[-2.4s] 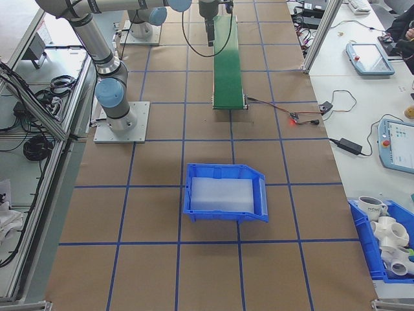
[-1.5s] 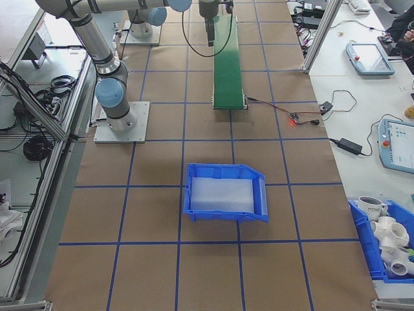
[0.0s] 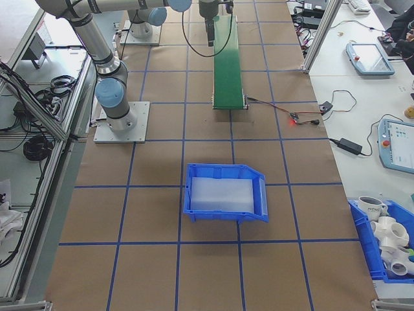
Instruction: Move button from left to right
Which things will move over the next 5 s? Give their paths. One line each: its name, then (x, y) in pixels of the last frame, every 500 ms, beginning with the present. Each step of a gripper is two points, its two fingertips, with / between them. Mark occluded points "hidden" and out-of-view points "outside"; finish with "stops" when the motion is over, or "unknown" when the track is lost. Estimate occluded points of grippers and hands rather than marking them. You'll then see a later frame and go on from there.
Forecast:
green push button with white base: hidden hidden hidden hidden hidden hidden hidden (225, 17) (225, 24) (224, 30) (224, 30)
robot's left gripper: outside outside outside outside outside outside (230, 6)/(230, 6) (229, 14)/(229, 14) (228, 16)/(228, 16) (220, 16)/(232, 18) (219, 15)/(232, 17)

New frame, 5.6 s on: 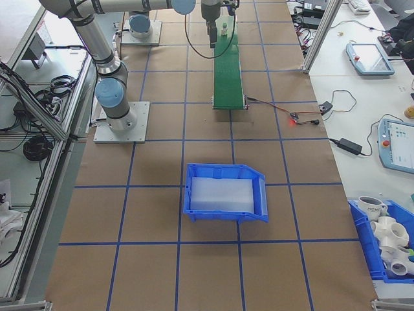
green push button with white base: (224, 30) hidden hidden hidden hidden hidden hidden (231, 84) (238, 96) (236, 127) (235, 158)
robot's left gripper: (220, 13)/(233, 15) (224, 5)/(236, 9) outside outside outside outside outside outside outside outside outside
robot's right gripper: (211, 36)/(214, 49) (218, 51)/(221, 63) (226, 66)/(229, 78) (227, 68)/(227, 79) (226, 60)/(224, 72) (227, 55)/(224, 67) (225, 73)/(225, 73) (229, 84)/(229, 84) (235, 99)/(235, 99) (233, 128)/(233, 128) (231, 171)/(231, 171)

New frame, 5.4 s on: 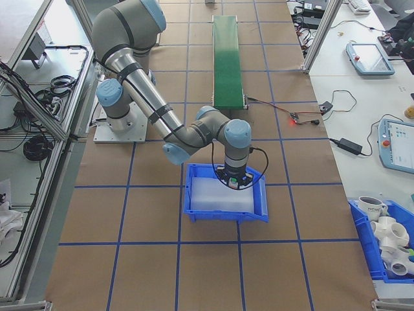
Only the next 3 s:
green push button with white base: (234, 181) (234, 186) (234, 190) stops
robot's right gripper: (234, 189)/(234, 189) (224, 194)/(245, 195) (224, 192)/(246, 193) (218, 165)/(240, 173) (219, 109)/(233, 123) (218, 62)/(225, 76) (220, 32)/(223, 44)

